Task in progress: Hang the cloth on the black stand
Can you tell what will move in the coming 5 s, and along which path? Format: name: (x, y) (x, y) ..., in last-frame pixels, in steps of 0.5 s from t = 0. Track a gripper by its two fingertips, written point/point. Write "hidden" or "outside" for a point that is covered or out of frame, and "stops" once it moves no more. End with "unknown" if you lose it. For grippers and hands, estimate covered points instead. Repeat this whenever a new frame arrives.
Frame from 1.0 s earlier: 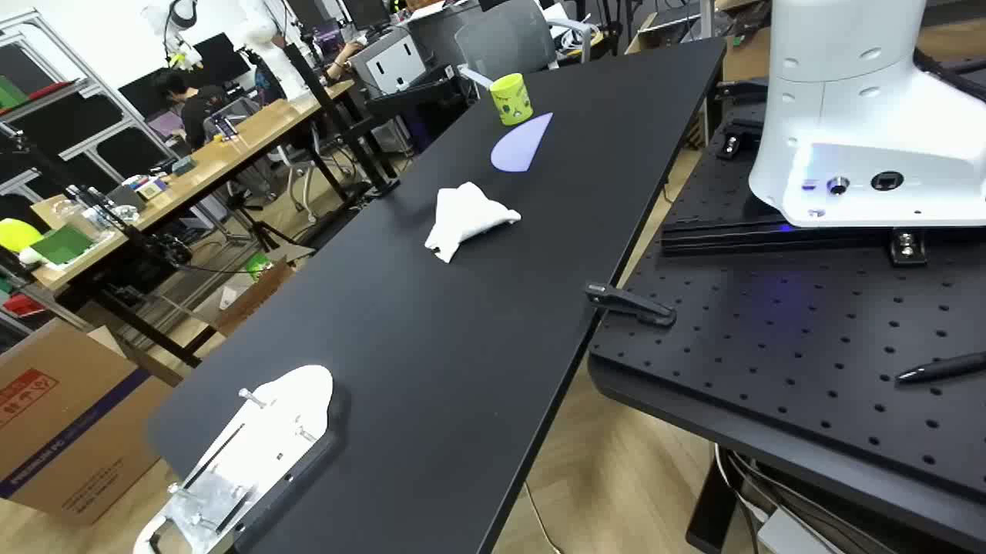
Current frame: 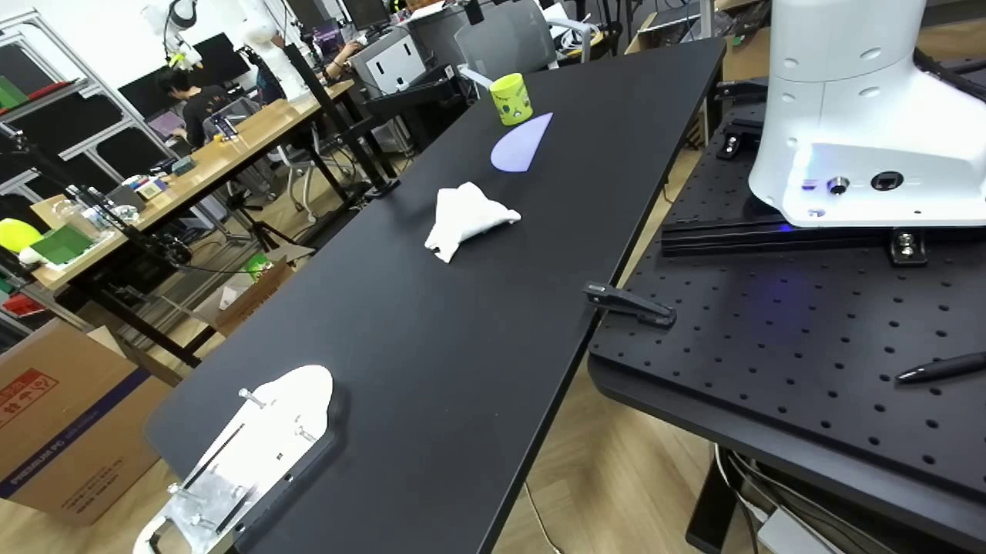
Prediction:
white cloth: (467, 218) (467, 218) (467, 218) (467, 218) (467, 218) (467, 219) (467, 220) (470, 217) (475, 180) (444, 119) (423, 72)
black robot gripper: outside (451, 100)/(487, 68) (451, 152)/(485, 118) (461, 166)/(494, 133) (462, 189)/(490, 159) (464, 211)/(486, 185) (467, 212)/(473, 205) (468, 204)/(473, 198) (454, 161)/(460, 155) (426, 96)/(432, 91) (406, 48)/(413, 43)

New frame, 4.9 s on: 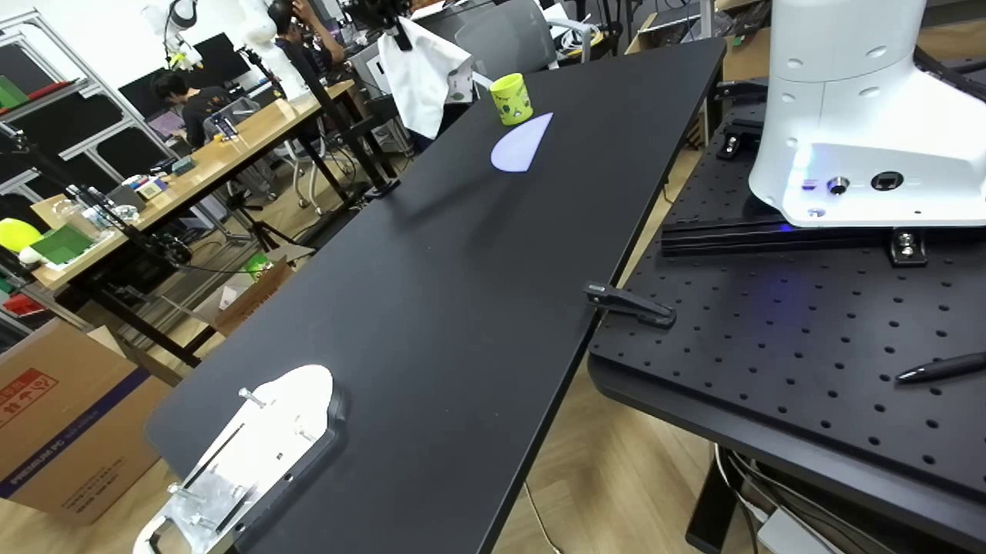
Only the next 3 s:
white cloth: (422, 74) (427, 69) (431, 64) (439, 73) (443, 87) stops
black robot gripper: (405, 49)/(411, 45) (410, 44)/(416, 40) (414, 39)/(420, 34) (423, 52)/(429, 47) (433, 68)/(438, 62) (432, 76)/(448, 62) (427, 80)/(456, 57)

